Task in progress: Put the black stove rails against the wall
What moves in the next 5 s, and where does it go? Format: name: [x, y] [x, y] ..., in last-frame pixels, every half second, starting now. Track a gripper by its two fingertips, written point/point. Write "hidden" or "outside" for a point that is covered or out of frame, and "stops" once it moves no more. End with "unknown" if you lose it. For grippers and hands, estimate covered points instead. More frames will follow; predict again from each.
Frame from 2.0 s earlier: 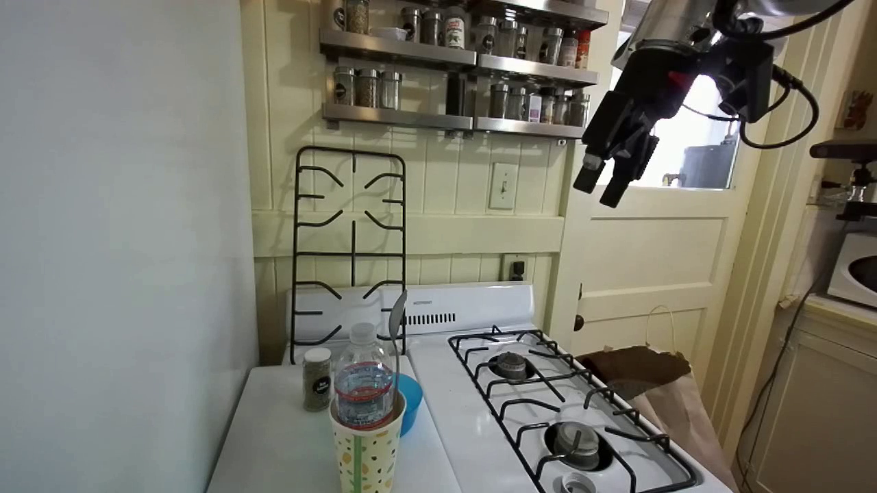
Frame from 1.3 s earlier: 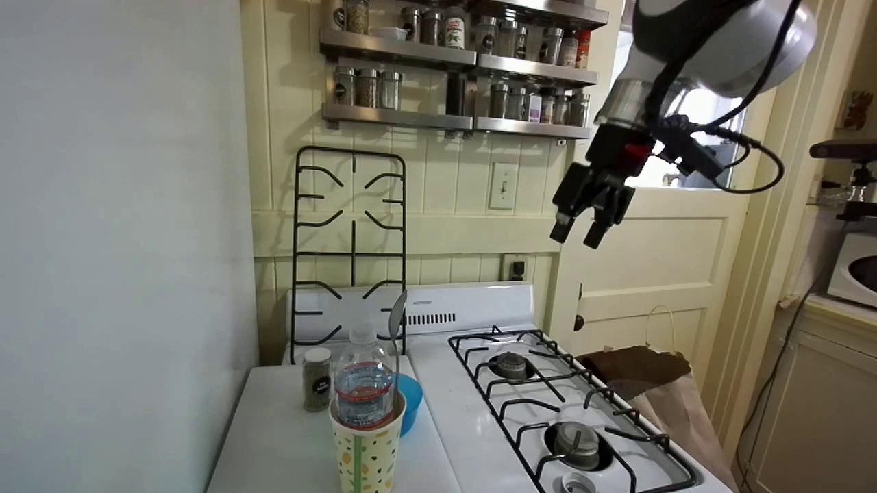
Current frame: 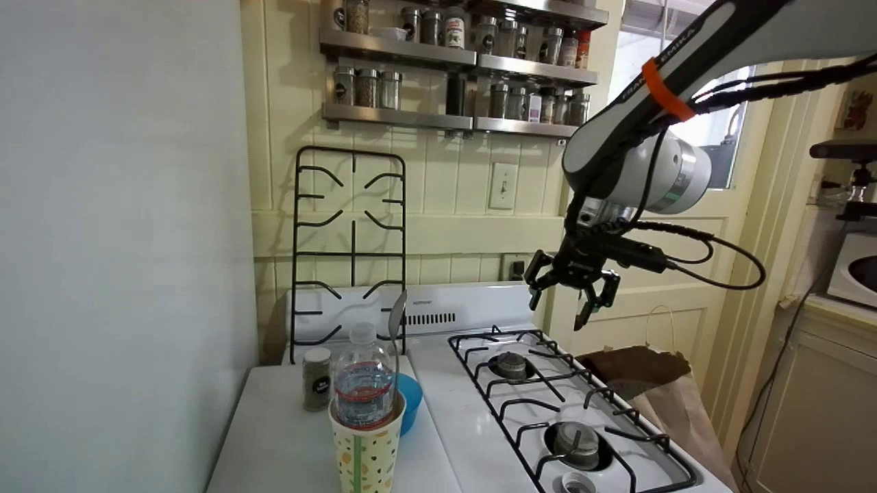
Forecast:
black metal stove grate: [556, 403] [556, 403] [556, 403] [556, 403] [555, 402] [553, 400] [551, 398] [527, 364] [508, 332] [519, 319] [529, 309]
gripper: [580, 323]/[534, 311] [571, 346]/[525, 331] [584, 376]/[536, 360] [581, 387]/[533, 370] [563, 395]/[522, 380] [543, 399]/[527, 394] [530, 396]/[530, 396] [517, 355]/[517, 355] [483, 314]/[483, 314] [482, 285]/[482, 285] [502, 282]/[502, 282]

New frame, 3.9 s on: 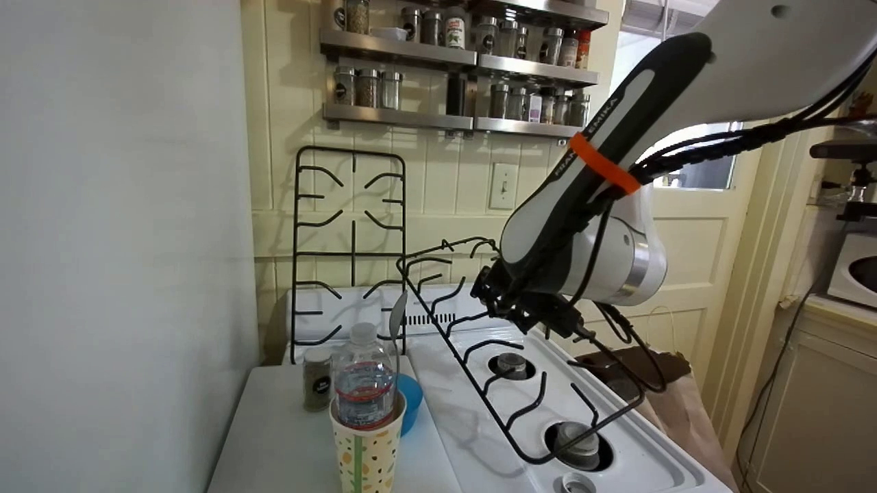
black metal stove grate: [507, 334] [518, 320] [529, 307] [530, 322] [546, 302] [540, 297] [524, 282] [506, 263] [497, 234] [503, 241] [507, 259]
gripper: [488, 319]/[488, 319] [478, 288]/[478, 288] [505, 279]/[505, 279] [498, 300]/[498, 300] [521, 276]/[521, 276] [510, 272]/[510, 272] [516, 259]/[516, 259] [493, 250]/[493, 250] [484, 209]/[484, 209] [491, 216]/[491, 216] [494, 238]/[494, 238]

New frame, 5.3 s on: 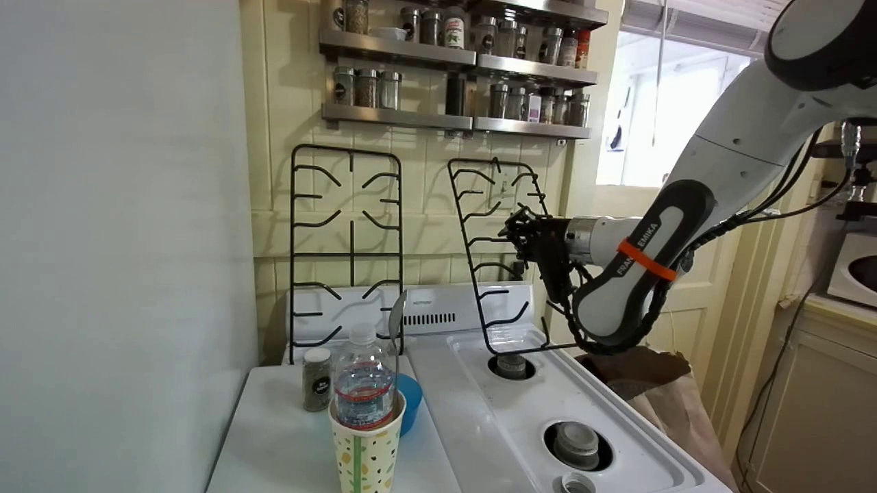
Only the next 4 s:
black metal stove grate: [510, 255] [509, 253] [502, 255] [495, 239] [493, 237] [492, 242] [492, 246] [497, 251] [502, 256]
gripper: [498, 233]/[498, 233] [498, 235]/[498, 235] [491, 239]/[491, 239] [483, 223]/[483, 223] [482, 229]/[482, 229] [478, 237]/[478, 237] [481, 242]/[474, 229] [499, 254]/[481, 228] [513, 260]/[490, 235]

